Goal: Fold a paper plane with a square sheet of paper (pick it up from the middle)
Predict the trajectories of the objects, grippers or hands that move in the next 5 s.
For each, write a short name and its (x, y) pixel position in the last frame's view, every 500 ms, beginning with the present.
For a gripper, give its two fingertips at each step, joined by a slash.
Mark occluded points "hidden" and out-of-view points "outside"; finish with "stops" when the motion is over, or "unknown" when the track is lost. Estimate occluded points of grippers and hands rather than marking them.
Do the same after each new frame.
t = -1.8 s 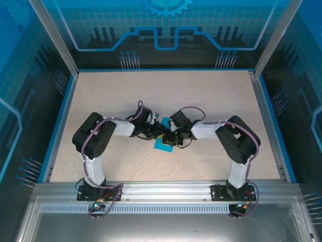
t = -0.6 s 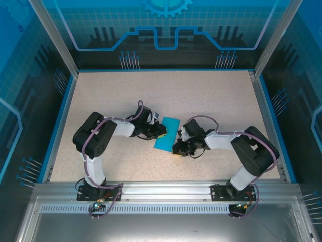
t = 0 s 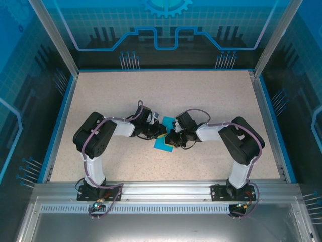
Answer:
robot's left gripper: (165, 134)/(167, 133) (165, 134)/(167, 133) (165, 134)/(167, 133) (165, 134)/(167, 132) (166, 137)/(166, 137) (167, 143)/(167, 143) (165, 140)/(165, 140) (161, 136)/(161, 136) (156, 127)/(157, 126) (164, 130)/(166, 129) (163, 133)/(164, 133)
robot's right gripper: (165, 143)/(166, 144) (170, 151)/(172, 151) (168, 145)/(169, 145) (168, 148)/(169, 148) (168, 148)/(168, 148) (168, 148)/(168, 148) (168, 148)/(169, 148) (168, 148)/(169, 148) (168, 148)/(169, 148) (168, 148)/(169, 148) (169, 143)/(173, 145)

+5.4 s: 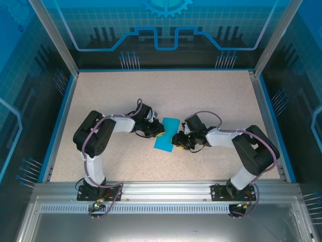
robot's right gripper: (172, 143)/(177, 145) (171, 142)/(174, 144) (170, 140)/(174, 142) (172, 135)/(176, 137) (173, 136)/(176, 138) (171, 139)/(175, 141) (170, 137)/(174, 140) (172, 137)/(176, 140) (170, 145)/(174, 148) (168, 146)/(172, 148) (168, 145)/(171, 147)

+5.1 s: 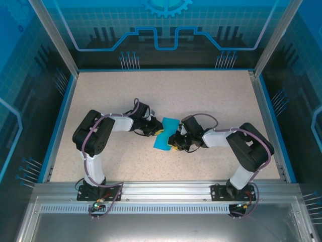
blue folded paper sheet: (167, 134) (171, 129) (196, 107) (177, 128) (169, 130) (168, 131) (168, 131) (168, 132) stops
robot's left gripper: (162, 131)/(164, 130) (157, 119)/(161, 116) (130, 124)/(137, 119) (118, 129)/(126, 123) (129, 133)/(138, 128) (155, 125)/(161, 121) (160, 125)/(166, 121) (164, 127)/(170, 123) (165, 129)/(170, 127) stops
robot's right gripper: (168, 144)/(171, 145) (173, 138)/(173, 138) (198, 124)/(199, 123) (175, 136)/(176, 136) (164, 137)/(170, 137) (170, 132)/(172, 132) (173, 137)/(175, 138) (172, 138)/(176, 139) (177, 138)/(181, 139) stops

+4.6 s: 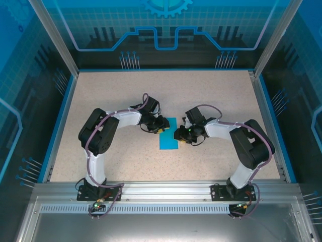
robot's left gripper: (164, 131)/(168, 128) (164, 131)/(168, 129) (164, 131)/(168, 129) (164, 131)/(168, 129) (164, 131)/(168, 129) (164, 131)/(168, 129) (164, 131)/(168, 129) (164, 131)/(168, 129) (164, 131)/(168, 129) (162, 133)/(168, 130) (168, 145)/(177, 150)
robot's right gripper: (175, 138)/(179, 140) (175, 138)/(179, 140) (173, 138)/(177, 140) (174, 135)/(178, 137) (173, 133)/(177, 135) (173, 128)/(178, 130) (173, 130)/(178, 131) (173, 136)/(178, 138) (173, 137)/(176, 139) (173, 134)/(174, 135) (173, 133)/(174, 134)

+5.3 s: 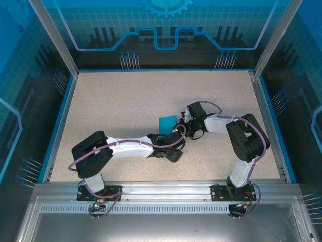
robot's left gripper: (168, 147)/(177, 154) (169, 144)/(172, 147) (170, 144)/(170, 144) (168, 143)/(169, 143) (167, 142)/(167, 142) (164, 138)/(164, 138) (163, 137)/(163, 137) (161, 137)/(161, 137) stops
robot's right gripper: (172, 133)/(173, 134) (173, 134)/(174, 135) (175, 132)/(178, 134) (171, 124)/(173, 125) (171, 126)/(173, 127) stops

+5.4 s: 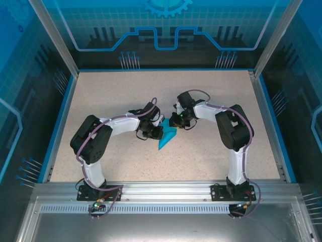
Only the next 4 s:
robot's right gripper: (171, 127)/(173, 127) (171, 127)/(173, 127) (170, 127)/(173, 127) (170, 127)/(173, 127) (171, 127)/(173, 127) (173, 125)/(175, 125) (165, 136)/(166, 136) (171, 127)/(172, 128) (171, 126)/(172, 126)

